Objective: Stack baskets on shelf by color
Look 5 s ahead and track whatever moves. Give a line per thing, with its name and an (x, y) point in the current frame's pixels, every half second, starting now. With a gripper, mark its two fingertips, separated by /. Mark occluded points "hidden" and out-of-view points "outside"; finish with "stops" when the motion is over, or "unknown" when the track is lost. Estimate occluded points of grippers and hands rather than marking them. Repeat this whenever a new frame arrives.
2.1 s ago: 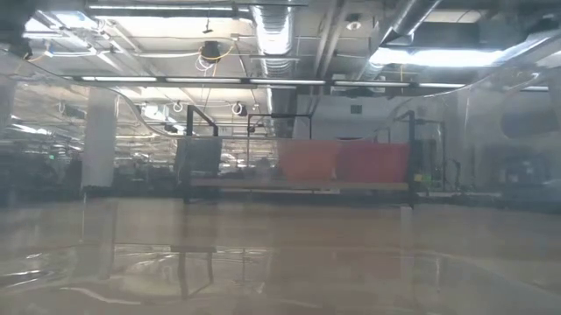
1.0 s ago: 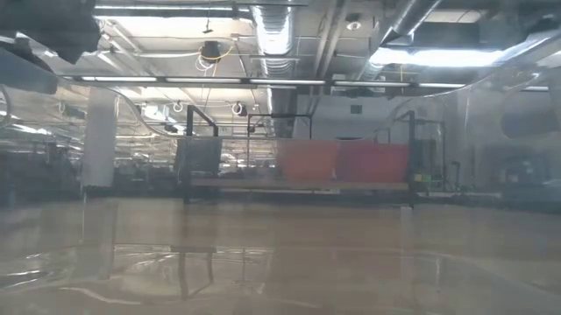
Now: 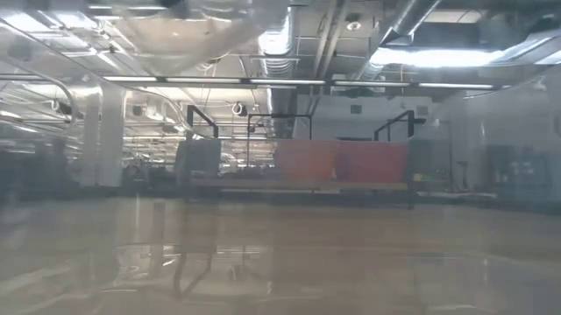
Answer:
clear plastic bin: (195, 18) (213, 57) (231, 96) (244, 127) (247, 144) (248, 148) (248, 150) (238, 157) (239, 157) (247, 152) (251, 150)
robot's left gripper: (187, 21)/(187, 21) (231, 47)/(231, 47) (221, 92)/(221, 92) (216, 112)/(216, 112) (223, 133)/(223, 133) (225, 141)/(225, 141) (226, 143)/(226, 143) (215, 145)/(215, 145) (217, 145)/(217, 145) (217, 145)/(217, 145) (224, 143)/(229, 142)

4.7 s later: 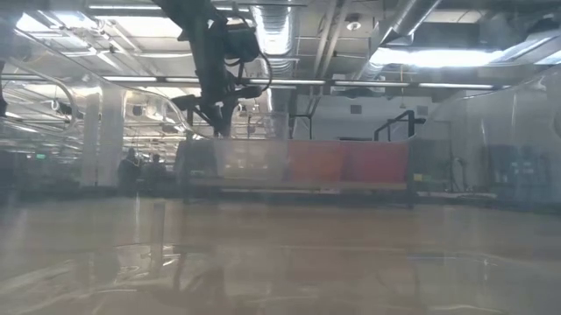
clear plastic bin: (276, 188) (276, 188) (276, 188) (276, 188) (276, 188) (276, 188) (275, 187) (270, 184) (252, 168) (268, 127) (313, 73)
robot's left gripper: (226, 143)/(227, 143) (223, 143)/(228, 143) (231, 83)/(231, 83) outside outside (215, 53)/(208, 42) (324, 58)/(316, 12) (311, 151)/(305, 127) (284, 174)/(279, 161) (256, 187)/(256, 187) (342, 176)/(342, 176)

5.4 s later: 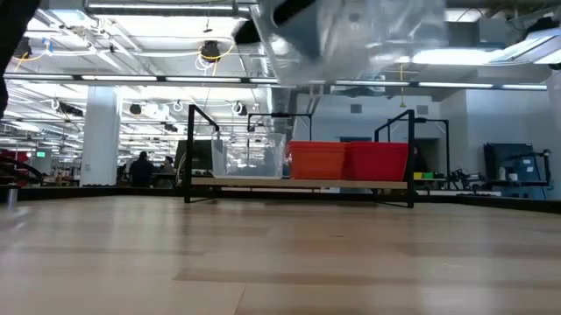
clear plastic bin: (349, 31) (266, 37) (261, 65) (259, 86) (257, 99) (253, 109) (253, 112) (259, 110) (261, 114) (262, 116) (260, 120)
robot's left gripper: (317, 63)/(317, 63) (238, 48)/(238, 48) (230, 75)/(230, 75) (228, 94)/(228, 94) (229, 106)/(229, 106) (224, 117)/(224, 117) (220, 128)/(220, 128) (231, 123)/(231, 123) (233, 119)/(233, 119) stops

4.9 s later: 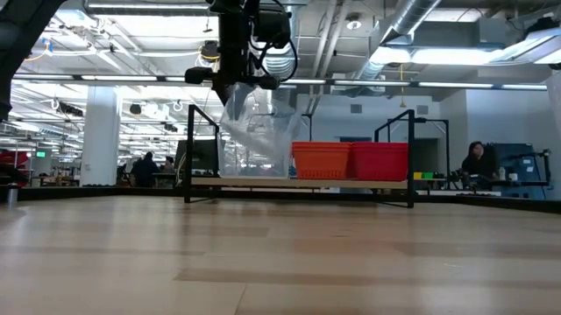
clear plastic bin: (261, 120) (257, 120) (261, 118) (268, 120) (262, 135) (258, 143) stops
robot's left gripper: (233, 120)/(236, 120) (225, 118)/(233, 120) (230, 118)/(230, 118) (240, 118)/(240, 118) (233, 142)/(233, 142) (232, 130)/(244, 131) (235, 105)/(250, 103) (220, 52)/(236, 49) outside outside outside
robot's right gripper: outside outside outside outside outside outside outside outside (476, 85)/(476, 85) (457, 109)/(457, 109) (459, 145)/(459, 145)

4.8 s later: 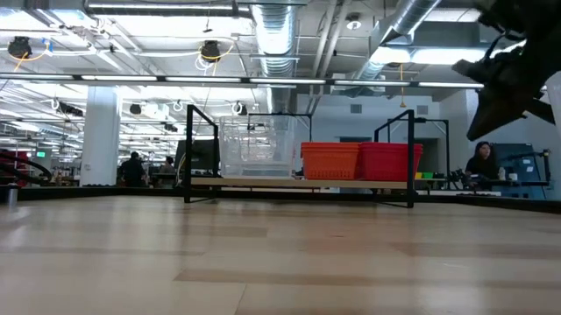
clear plastic bin: (257, 156) (257, 156) (251, 156) (245, 156) (239, 156) (239, 156) (234, 156) stops
clear plastic bin: (258, 144) (258, 144) (252, 144) (245, 144) (239, 144) (239, 144) (234, 144) stops
stack of orange baskets: (330, 161) (330, 161) (322, 161) (314, 161) (306, 161) (306, 161) (301, 161) stops
stack of red baskets: (389, 162) (389, 162) (381, 162) (372, 162) (364, 162) (364, 162) (359, 159) stops
black-framed wooden shelf: (299, 171) (299, 171) (293, 171) (288, 171) (282, 171) stops
robot's right gripper: (466, 137)/(466, 137) (434, 147)/(434, 147) (418, 160)/(418, 160) (388, 165)/(388, 165) (395, 158)/(395, 158) (398, 160)/(398, 160) (380, 141)/(380, 141) (385, 149)/(385, 149) (382, 145)/(382, 145) (382, 143)/(382, 143) (391, 131)/(391, 131)

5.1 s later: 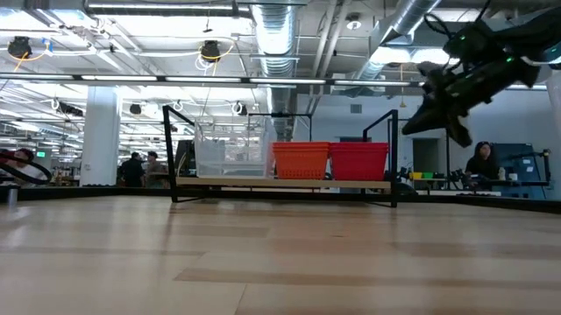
clear plastic bin: hidden hidden hidden hidden hidden hidden hidden hidden (478, 143) (382, 140) (417, 155)
robot's right gripper: (400, 131)/(400, 131) (428, 55)/(428, 55) (455, 41)/(455, 41) outside outside outside outside outside (461, 124)/(461, 124) (341, 105)/(341, 105) (340, 151)/(340, 151)

